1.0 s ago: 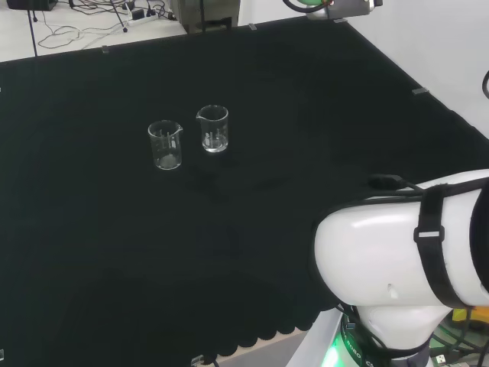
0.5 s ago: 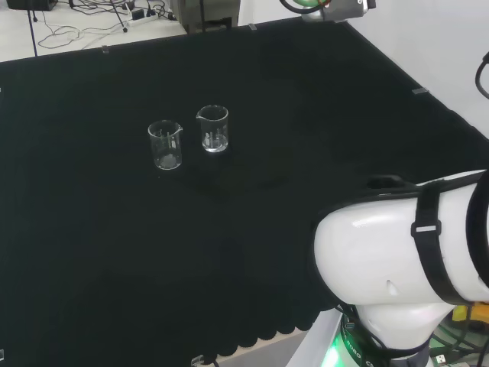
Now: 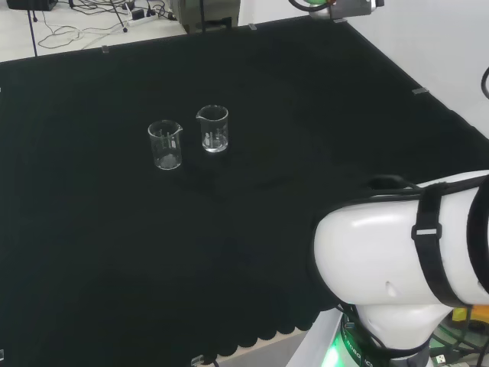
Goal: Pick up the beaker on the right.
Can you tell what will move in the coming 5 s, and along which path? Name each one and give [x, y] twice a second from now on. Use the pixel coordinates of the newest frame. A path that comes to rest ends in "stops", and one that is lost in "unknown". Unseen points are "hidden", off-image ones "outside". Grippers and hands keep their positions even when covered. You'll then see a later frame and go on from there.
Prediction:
robot's hand: outside outside outside [251, 26] [255, 51] [249, 63] [240, 79] [235, 90] [227, 99] [223, 104] [222, 109]

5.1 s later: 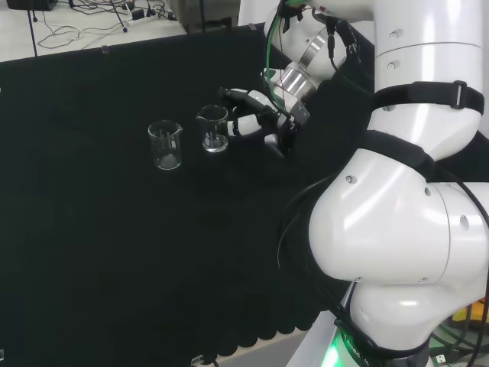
clear glass beaker with liquid: [213, 128] [213, 128] [213, 128] [213, 128] [213, 128] [213, 128] [213, 128] [212, 128] [212, 128] [213, 124] [216, 116]
robot's hand: [222, 109] [218, 112] [217, 115] [214, 114] [213, 118] [211, 116] [210, 118] [209, 116] [205, 115] [204, 116] [206, 106]

